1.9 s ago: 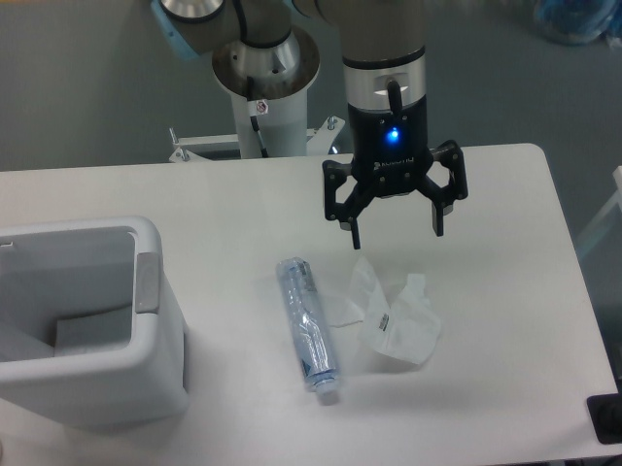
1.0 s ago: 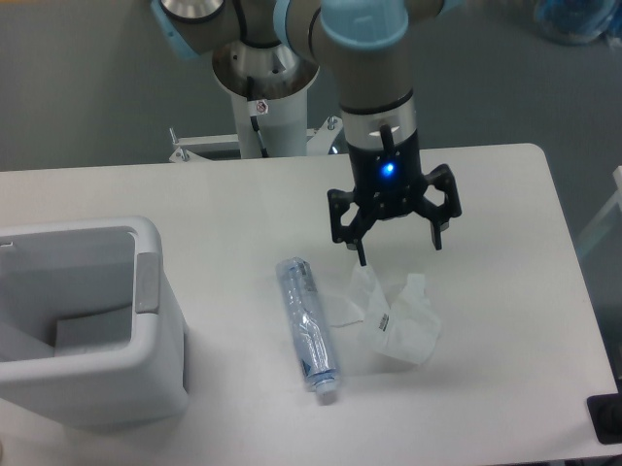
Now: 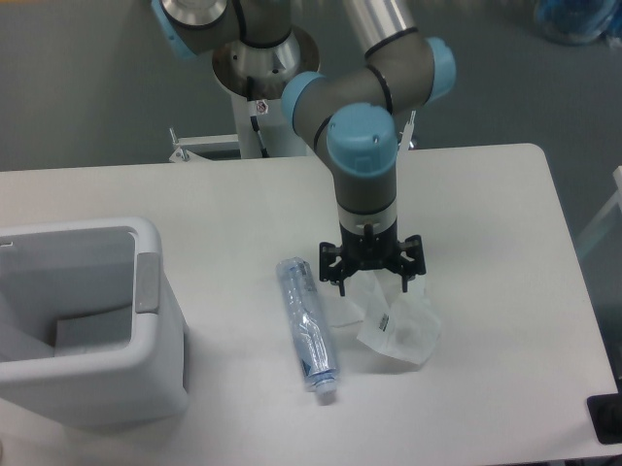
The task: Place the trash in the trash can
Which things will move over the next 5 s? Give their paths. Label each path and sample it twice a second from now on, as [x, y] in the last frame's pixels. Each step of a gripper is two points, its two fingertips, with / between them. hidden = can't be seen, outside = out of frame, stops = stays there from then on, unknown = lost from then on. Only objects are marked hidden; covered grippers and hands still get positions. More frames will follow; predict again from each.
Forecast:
white plastic wrapper: [393, 317] [393, 317] [393, 317] [393, 317] [393, 318] [394, 322] [386, 329] [365, 332] [322, 290] [227, 259] [111, 249]
gripper: [402, 288]/[345, 292] [394, 296]/[340, 295] [405, 306]/[351, 306] [412, 313]/[360, 314] [406, 314]/[370, 314] [402, 314]/[375, 315] [393, 315]/[383, 315] [395, 330]/[385, 330] [386, 273]/[373, 272] [268, 234]/[254, 230] [124, 202]/[109, 196]

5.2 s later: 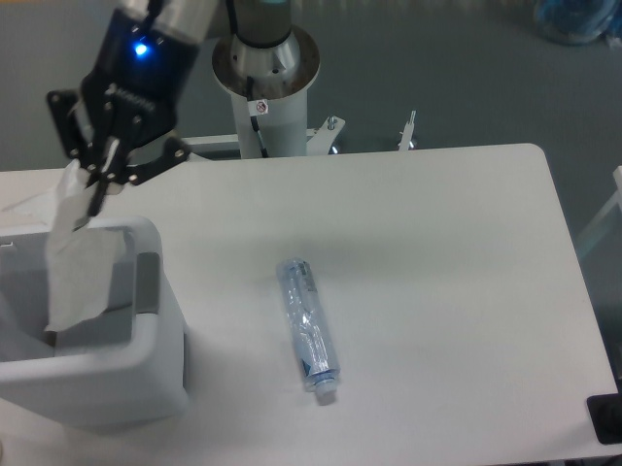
white plastic wrapper: [74, 249] [58, 277] [52, 286] [74, 313] [75, 333] stops
gripper: [98, 209]/[83, 203] [59, 257]/[45, 250] [79, 293]/[66, 288] [94, 314]/[80, 310] [96, 318]/[85, 313] [106, 297]/[37, 263] [304, 297]/[229, 290] [385, 334]/[330, 350] [390, 372]/[337, 389] [366, 393]/[313, 407] [360, 391]/[307, 405]

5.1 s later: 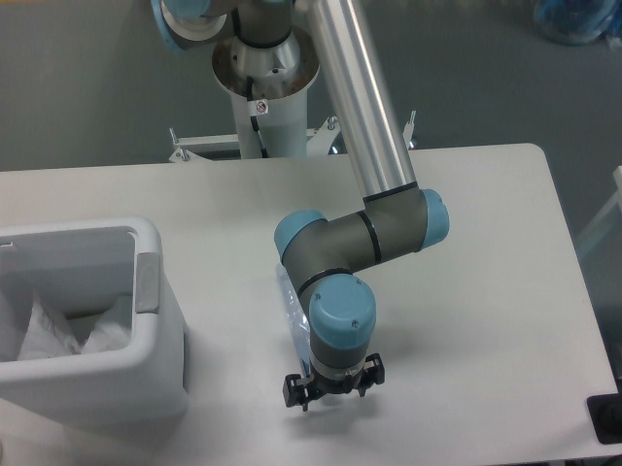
clear plastic bottle: [308, 327] [308, 327] [308, 327] [308, 327] [308, 327] [308, 324] [310, 318] [321, 300] [327, 273] [310, 245] [194, 241]
gripper: [359, 391]/[307, 405] [353, 392]/[306, 404] [350, 392]/[308, 403] [344, 393]/[314, 401] [343, 391]/[319, 397] [340, 388]/[319, 394] [336, 383]/[316, 388] [359, 372]/[338, 378] [380, 335]/[356, 341] [339, 282]/[307, 284] [193, 271]/[155, 266]

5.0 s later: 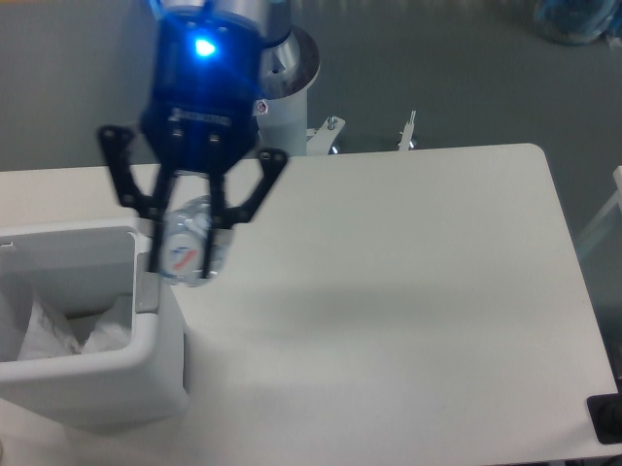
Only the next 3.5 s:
clear plastic bottle: [194, 241] [123, 247] [84, 268] [64, 278] [61, 301] [59, 311] [71, 313] [90, 313]
gripper: [193, 271]/[155, 266] [95, 279]/[57, 271] [31, 305]/outside [13, 329]/outside [15, 354]/outside [17, 371]/outside [23, 351]/outside [32, 343]/outside

